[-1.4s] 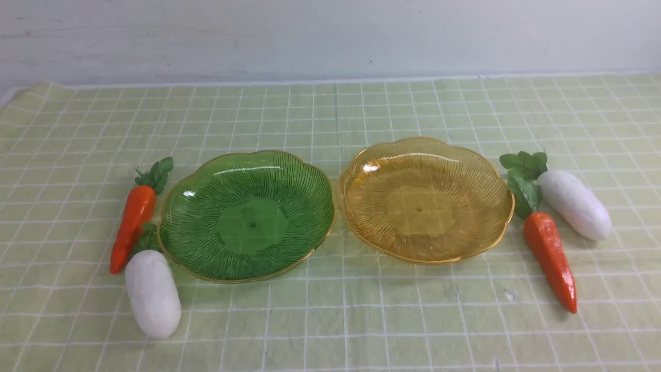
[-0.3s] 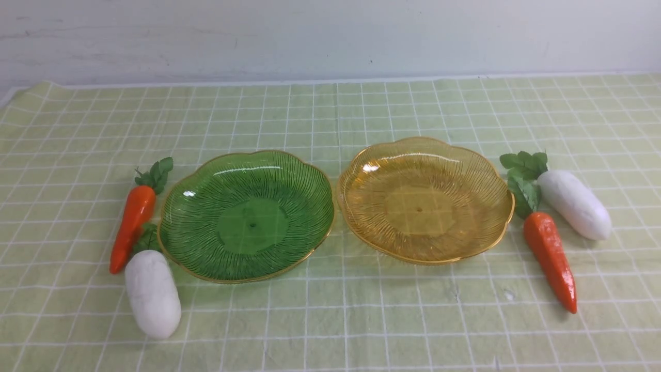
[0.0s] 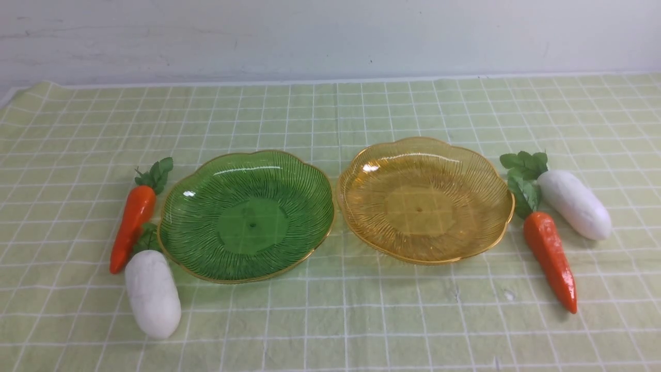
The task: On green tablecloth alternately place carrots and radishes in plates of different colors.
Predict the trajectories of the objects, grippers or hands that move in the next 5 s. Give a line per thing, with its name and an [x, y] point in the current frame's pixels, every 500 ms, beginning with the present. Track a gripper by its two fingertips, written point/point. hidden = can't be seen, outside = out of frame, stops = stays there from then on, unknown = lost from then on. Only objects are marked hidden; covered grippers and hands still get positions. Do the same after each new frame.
orange carrot with green leaves: [546, 246] [546, 246] [546, 246] [546, 246] [546, 246] [547, 246] [541, 241] [493, 224] [445, 207] [416, 196] [416, 196]
robot's left gripper: outside outside [102, 368]/[102, 368] outside outside outside stops
robot's right gripper: outside outside outside outside [577, 285]/[596, 286] [548, 270]/[581, 269] [559, 263]/[575, 263] [480, 188]/[495, 185] [448, 204]/[490, 194] [539, 182]/[587, 178] [547, 211]/[579, 204]

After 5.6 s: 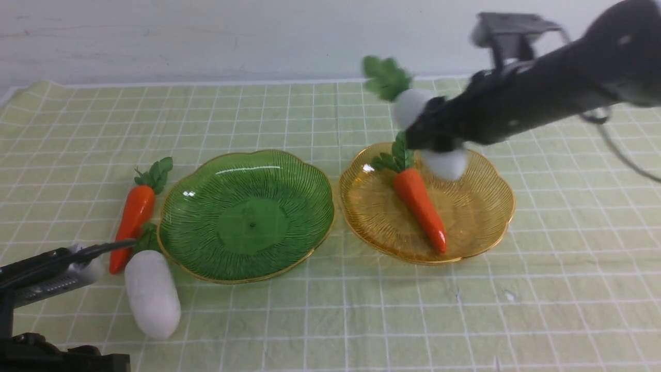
white radish with green leaves: [421, 123] [371, 152] [322, 180] [272, 209] stops
white radish with green leaves: [152, 286] [152, 286] [152, 286] [152, 286] [145, 295] [138, 304] [162, 252] [213, 210] [219, 224] stops
orange carrot with green leaves: [136, 215] [136, 215] [136, 215] [136, 215] [136, 215] [136, 215] [136, 215] [136, 215] [136, 215] [136, 215] [119, 204]
robot's left gripper: outside outside outside [75, 322]/[110, 314] [117, 303]/[162, 288] [132, 322]/[169, 310] [136, 282]/[175, 264] [205, 234]/[236, 220] [157, 184]/[203, 178] [106, 223]/[142, 215] [117, 241]/[132, 238]
robot's right gripper: [410, 140]/[441, 135] [286, 189]/[320, 173] [286, 167]/[322, 146] [547, 178]/[548, 177] [614, 328]/[614, 328] [603, 306]/[603, 306] [593, 288]/[593, 288] stops

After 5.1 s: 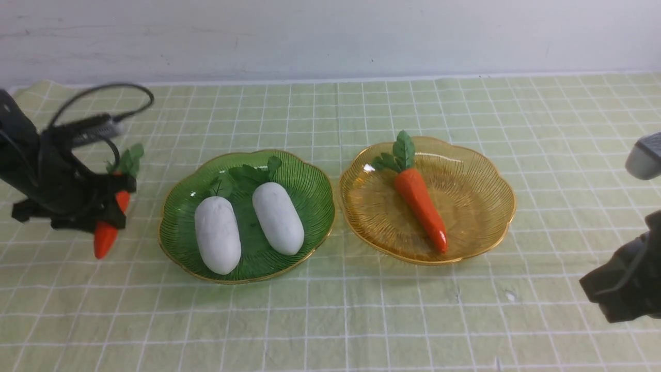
orange carrot with green leaves: [115, 202] [286, 142] [407, 214] stops
robot's left gripper: [105, 223]/[121, 219] [280, 171]/[295, 163] [384, 209]/[415, 195] [386, 205]/[413, 193] [383, 199]/[391, 196] [373, 139]/[373, 139] [344, 37]/[344, 37] [261, 94]/[261, 94] [92, 219]/[92, 219] [24, 356]/[24, 356] [64, 257]/[64, 257]
robot's right gripper: [591, 287]/[591, 287] [581, 284]/[581, 284] [582, 285]/[582, 285] outside outside outside outside outside outside stops

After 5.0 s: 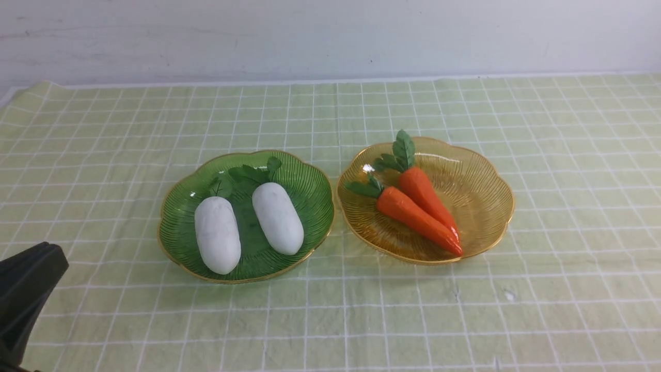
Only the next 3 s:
robot's left gripper: [62, 256]/[62, 256] [89, 315]/[89, 315] outside outside stops

